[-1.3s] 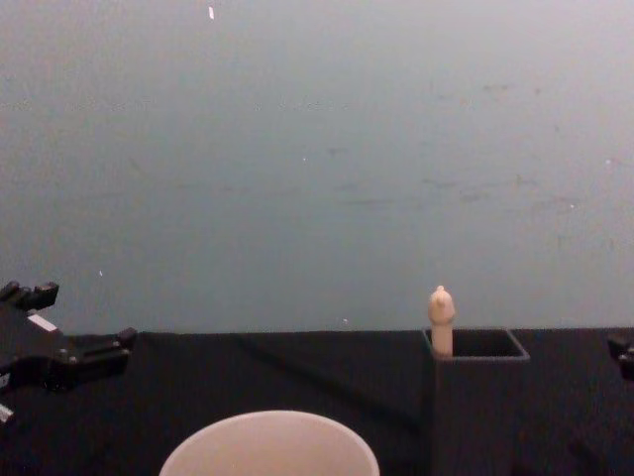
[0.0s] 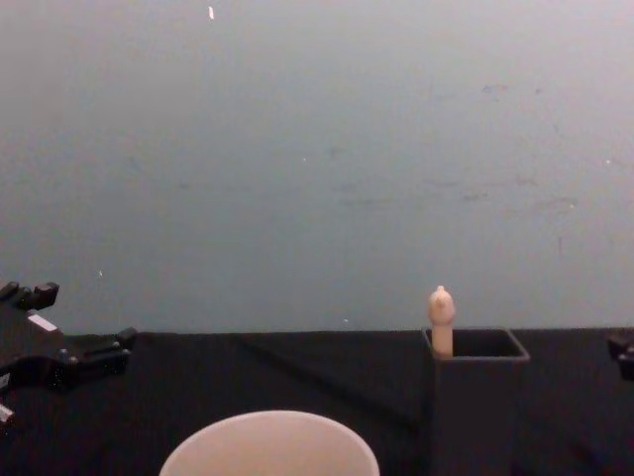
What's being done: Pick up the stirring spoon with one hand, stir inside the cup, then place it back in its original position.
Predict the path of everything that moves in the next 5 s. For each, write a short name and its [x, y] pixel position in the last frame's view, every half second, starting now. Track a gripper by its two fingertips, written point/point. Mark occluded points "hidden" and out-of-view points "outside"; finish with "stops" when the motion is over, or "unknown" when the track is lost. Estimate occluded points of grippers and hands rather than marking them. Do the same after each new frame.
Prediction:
spoon with peach handle: [443, 380] [443, 380] [443, 380] [443, 380] [443, 380] [443, 380] [443, 380] [443, 380] [446, 371] [452, 356] [458, 341]
robot's right gripper: [619, 345]/outside [588, 331]/outside [534, 322]/[598, 287] [476, 352]/[535, 312] [427, 354]/[487, 311] [393, 344]/[454, 304] [389, 340]/[450, 300] [393, 336]/[445, 303] [409, 326]/[432, 311] [418, 322]/[429, 315] [433, 273]/[444, 267]

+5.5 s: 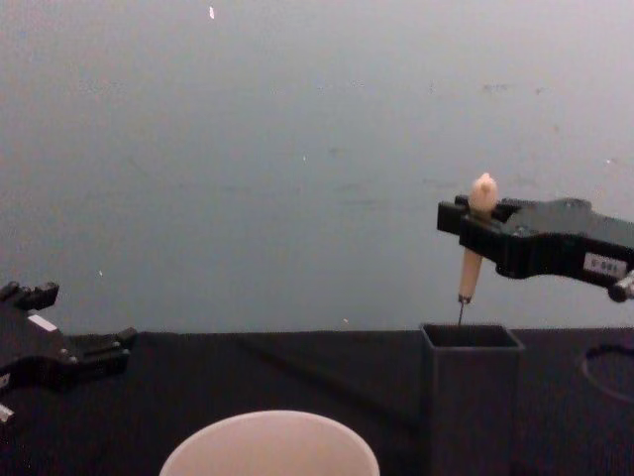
spoon with peach handle: [468, 286] [477, 247] [479, 210] [421, 245] [362, 279] [314, 324] [298, 368] [296, 395] [294, 415] [278, 431] [265, 421]
robot's right gripper: [447, 213]/[459, 208] [458, 171]/[470, 166] [462, 131]/[474, 127] [404, 105]/[417, 101] [333, 186]/[346, 181] [283, 242]/[296, 236] [271, 291]/[284, 284] [273, 320]/[286, 311] [271, 335]/[285, 326] [246, 352]/[260, 342] [227, 341]/[241, 331]

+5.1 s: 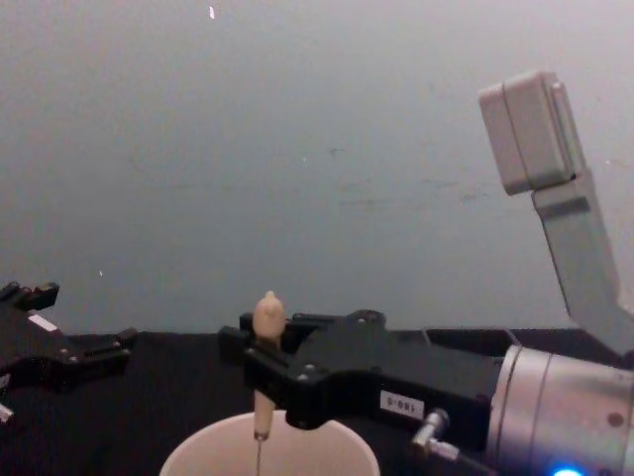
spoon with peach handle: [263, 418] [295, 412] [291, 423] [271, 430] [249, 416] [277, 404] [314, 409] [286, 432] [248, 431] [259, 410] [301, 402]
robot's right gripper: [232, 338]/[246, 328] [264, 333]/[278, 325] [275, 346]/[288, 337] [241, 347]/[256, 337] [218, 336]/[232, 327] [246, 329]/[259, 320] [285, 332]/[298, 323] [255, 355]/[269, 345] [216, 351]/[231, 341] [228, 334]/[242, 325] [276, 327]/[290, 319]

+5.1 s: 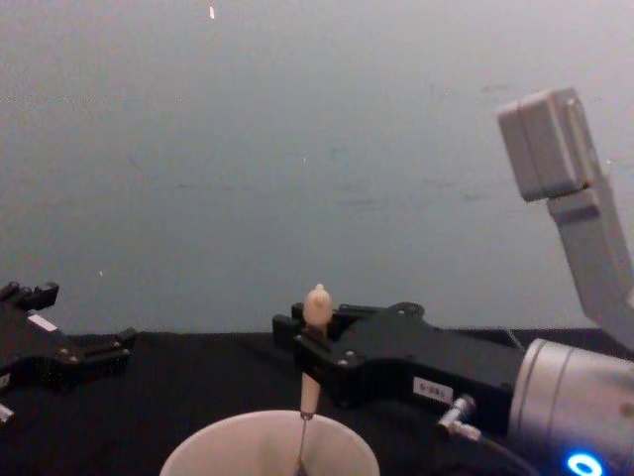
spoon with peach handle: [309, 401] [308, 410] [261, 432] [249, 413] [261, 406] [273, 399] [281, 364] [284, 311] [288, 257] [354, 196] [427, 185]
robot's right gripper: [283, 326]/[296, 318] [281, 332]/[295, 324] [231, 350]/[246, 340] [219, 335]/[233, 325] [251, 328]/[265, 320] [252, 321]/[266, 313] [251, 306]/[265, 298] [256, 228]/[271, 222] [266, 170]/[280, 165] [340, 111]/[353, 108] [415, 102]/[429, 98]

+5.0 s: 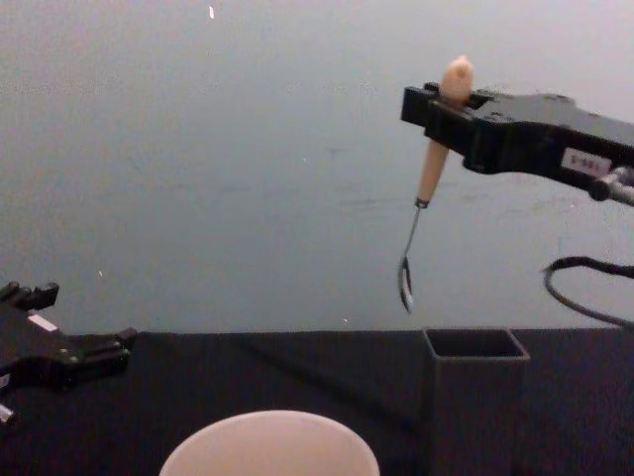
spoon with peach handle: [427, 185] [454, 210] [482, 234] [493, 264] [481, 293] [476, 316] [474, 337] [474, 347] [444, 375] stops
robot's right gripper: [415, 102]/[429, 98] [464, 134]/[477, 131] [488, 155]/[502, 152] [479, 189]/[493, 186] [464, 222]/[477, 218] [458, 244]/[472, 241] [456, 269]/[469, 265] [455, 277]/[469, 272] [439, 278]/[478, 265] [424, 282]/[494, 260] [451, 241]/[528, 224]

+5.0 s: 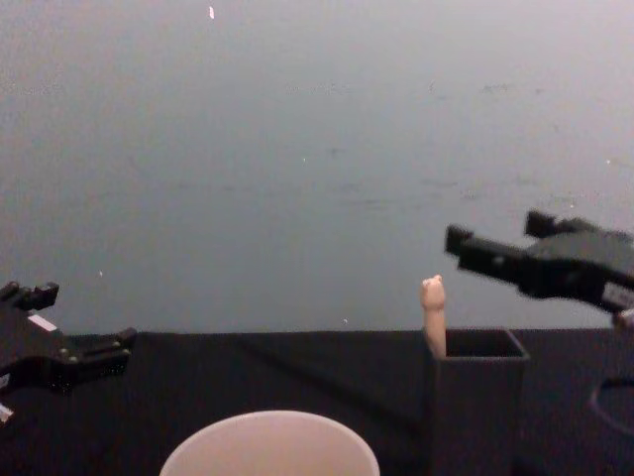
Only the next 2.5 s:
robot's right gripper: [451, 241]/[528, 224] [548, 278]/[632, 259] [543, 363]/[626, 340] [542, 360]/[625, 336] stops

